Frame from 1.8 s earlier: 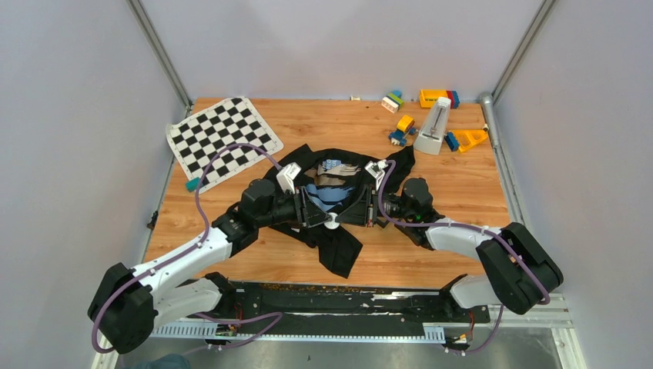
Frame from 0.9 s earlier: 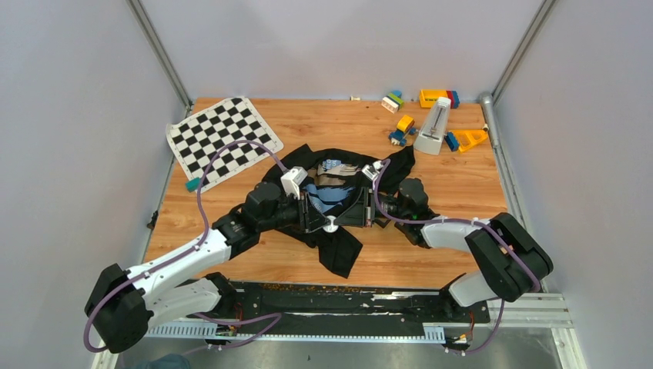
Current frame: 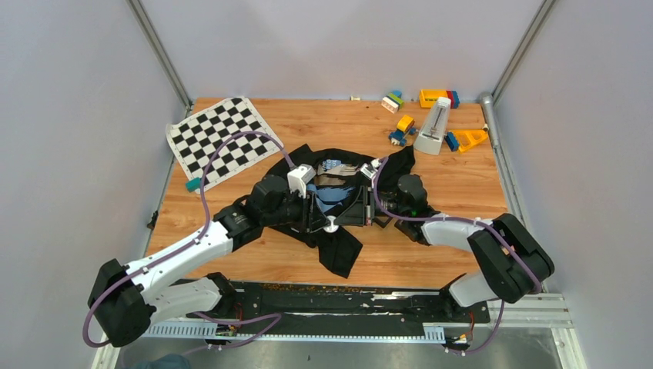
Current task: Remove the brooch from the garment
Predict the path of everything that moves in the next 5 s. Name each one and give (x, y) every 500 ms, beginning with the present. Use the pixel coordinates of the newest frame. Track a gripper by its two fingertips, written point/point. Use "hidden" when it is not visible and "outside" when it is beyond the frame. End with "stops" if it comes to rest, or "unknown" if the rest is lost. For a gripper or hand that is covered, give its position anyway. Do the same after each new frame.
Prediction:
black printed T-shirt: (331, 198) (331, 198) (331, 198) (331, 198) (331, 198) (321, 190) (310, 184) stops
robot's left gripper: (324, 219)/(330, 222) (324, 225)/(331, 226) (328, 220)/(330, 220) (328, 219)/(328, 219) (325, 214)/(325, 214) (311, 221)/(311, 221) (286, 191)/(286, 191) (295, 199)/(295, 199) (295, 200)/(295, 200) (278, 187)/(278, 187) (274, 194)/(285, 197)
robot's right gripper: (334, 221)/(334, 221) (335, 217)/(335, 217) (335, 216)/(335, 216) (335, 216)/(335, 215) (339, 211)/(346, 209) (362, 207)/(375, 207) (367, 218)/(378, 216) (364, 219)/(376, 216) (362, 226)/(374, 223) (340, 233)/(350, 231) (359, 217)/(375, 217)

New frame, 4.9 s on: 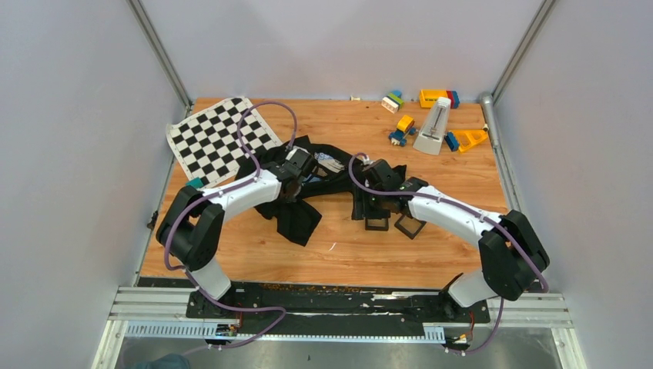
black square display box: (377, 219) (374, 223) (365, 235) (365, 235) (360, 231) (348, 222) stops
robot's left gripper: (277, 194)/(281, 195) (281, 192)/(304, 197) (299, 217)/(317, 223) (306, 209)/(323, 216) (309, 216)/(324, 221) (331, 219)/(336, 220) (340, 212)/(340, 212) (339, 215)/(338, 215) stops
robot's right gripper: (353, 218)/(368, 217) (359, 229)/(373, 228) (341, 229)/(352, 228) (349, 242)/(357, 240) (352, 236)/(354, 236) (338, 225)/(340, 224) stops

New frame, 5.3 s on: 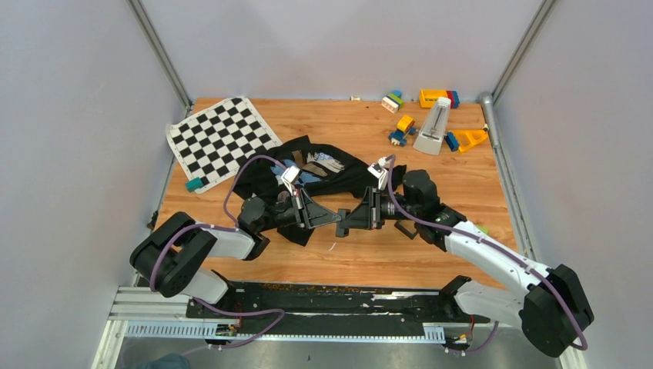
small round brooch: (284, 197) (284, 197) (284, 197) (284, 197) (284, 197) (284, 197) (284, 197) (284, 197) (288, 199) (309, 208) (331, 222)
black square display box: (343, 223) (345, 221) (355, 221) (365, 223) (367, 224) (364, 230) (362, 231) (361, 231) (359, 231) (351, 226) (345, 222)
robot's left gripper: (341, 216)/(341, 216) (336, 215)/(336, 215) (309, 208)/(319, 208) (300, 217)/(310, 215) (293, 215)/(306, 215) (277, 212)/(296, 212) (276, 188)/(285, 189) (277, 190)/(286, 191) (286, 193)/(286, 193) (307, 191)/(307, 191) (332, 215)/(332, 215)
robot's right gripper: (340, 224)/(341, 224) (351, 221)/(352, 221) (361, 224)/(362, 224) (367, 222)/(368, 223) (369, 223)/(370, 224) (367, 228)/(368, 228) (365, 228)/(366, 228) (363, 228)/(364, 228) (362, 227)/(363, 227) (356, 220)/(356, 220) (351, 216)/(352, 216)

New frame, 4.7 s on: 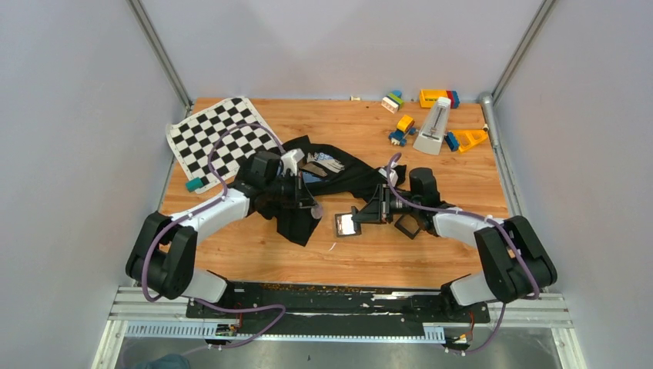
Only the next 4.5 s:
small round brooch: (317, 212) (334, 223) (341, 225) (343, 226) (347, 226) (362, 217) (384, 206) (390, 206) stops
black square display box: (348, 224) (345, 223) (345, 225) (345, 226) (347, 225) (362, 217) (384, 206) (390, 206) stops
robot's left gripper: (318, 205)/(318, 205) (337, 215)/(337, 215) (341, 220)/(341, 220) (346, 218)/(346, 218) (340, 218)/(348, 217) (324, 209)/(337, 209) (311, 216)/(324, 217) (281, 204)/(305, 203) (222, 182)/(252, 180) (213, 183)/(239, 180)
robot's right gripper: (353, 218)/(354, 218) (351, 217)/(351, 217) (350, 218)/(351, 218) (350, 218)/(351, 219) (350, 219)/(351, 219) (359, 210)/(360, 210) (379, 199)/(381, 199) (385, 188)/(400, 193) (416, 179)/(436, 182) (428, 184)/(453, 188)

